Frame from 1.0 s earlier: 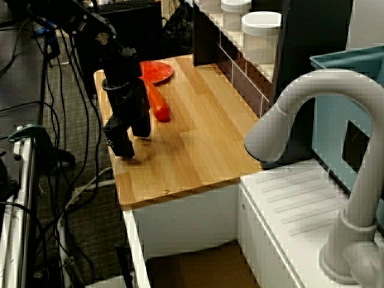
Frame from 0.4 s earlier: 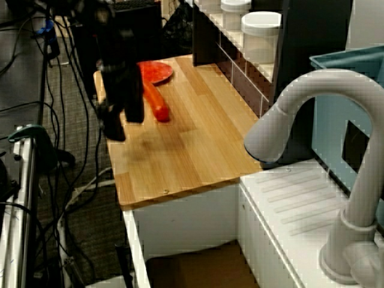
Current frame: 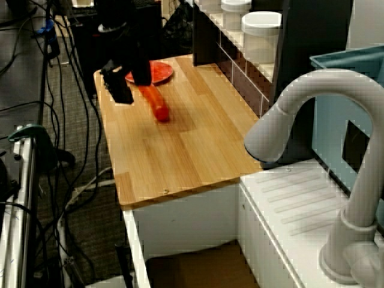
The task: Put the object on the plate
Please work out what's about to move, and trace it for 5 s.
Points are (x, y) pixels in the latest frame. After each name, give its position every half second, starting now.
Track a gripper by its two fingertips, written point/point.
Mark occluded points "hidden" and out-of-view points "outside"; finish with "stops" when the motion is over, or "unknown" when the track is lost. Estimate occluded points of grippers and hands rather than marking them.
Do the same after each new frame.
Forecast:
red sausage: (154, 100) (154, 100) (154, 100) (154, 99) (154, 99) (155, 99) (148, 75) (133, 50) (123, 43) (129, 53) (137, 62)
black robot gripper: (127, 103)/(145, 84) (134, 97)/(155, 81) (134, 90)/(159, 77) (136, 98)/(159, 86) (140, 102)/(161, 90) (145, 105)/(162, 94) (140, 83)/(153, 72) (128, 59)/(136, 49) (120, 52)/(124, 41) (128, 61)/(130, 50) (136, 68)/(137, 57)

